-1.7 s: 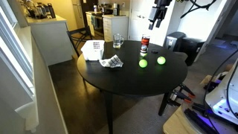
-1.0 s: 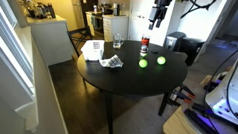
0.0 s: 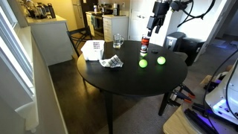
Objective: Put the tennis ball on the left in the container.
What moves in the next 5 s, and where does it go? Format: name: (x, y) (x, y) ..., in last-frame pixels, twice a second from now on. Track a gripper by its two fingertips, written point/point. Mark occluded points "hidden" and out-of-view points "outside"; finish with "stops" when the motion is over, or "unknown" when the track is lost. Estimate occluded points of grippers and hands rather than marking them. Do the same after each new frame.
gripper: (156, 33)/(149, 36) (152, 41)/(145, 44) (151, 42)/(144, 45) (151, 42)/(144, 45) (152, 43)/(145, 46) (157, 47)/(150, 51) (155, 48)/(149, 52) (154, 51)/(148, 55) (153, 56)/(147, 59) (148, 56)/(141, 58) (145, 59)/(138, 62)

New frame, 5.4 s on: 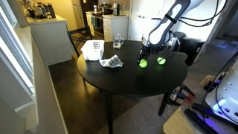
green tennis ball: (143, 63) (143, 63) (143, 59) (142, 54) (144, 42) (155, 33) (160, 30) (160, 30) (161, 28) (159, 28) (154, 29)
gripper: (145, 61)/(139, 64) (146, 61)/(140, 64) (145, 62)/(141, 65) (144, 55)/(140, 57) (147, 41)/(143, 43) (158, 31)/(154, 34) (163, 27)/(159, 31) (163, 28)/(158, 32) (164, 26)/(159, 30) (162, 27)/(157, 30) (157, 28)/(152, 30)

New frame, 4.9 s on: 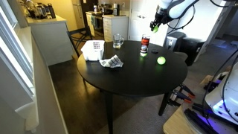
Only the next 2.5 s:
green tennis ball: (154, 29) (151, 30) (148, 31) (146, 32) (146, 35) (143, 47)
gripper: (157, 28)/(152, 30) (153, 30)/(148, 32) (150, 31)/(145, 33) (148, 32)/(143, 34) (149, 31)/(143, 34) (150, 30)/(143, 34)

